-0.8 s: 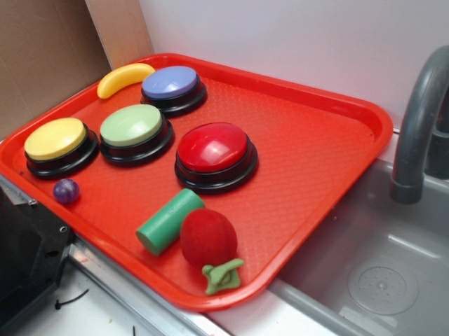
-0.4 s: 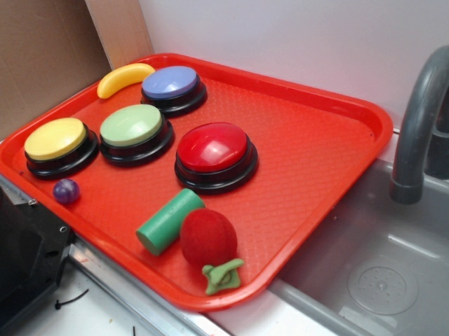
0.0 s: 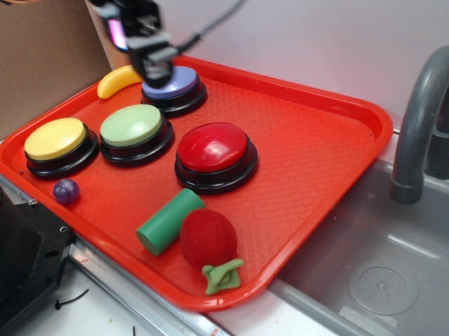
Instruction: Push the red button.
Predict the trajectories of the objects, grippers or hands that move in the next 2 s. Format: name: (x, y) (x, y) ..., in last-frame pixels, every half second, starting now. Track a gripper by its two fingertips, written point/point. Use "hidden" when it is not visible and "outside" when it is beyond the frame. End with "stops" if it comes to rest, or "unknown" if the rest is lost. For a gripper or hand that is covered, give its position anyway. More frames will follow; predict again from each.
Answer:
robot's right gripper: (126, 48)/(154, 70) (189, 117)/(208, 142) (190, 129)/(207, 156) (174, 91)/(195, 116) (160, 61)/(182, 87)

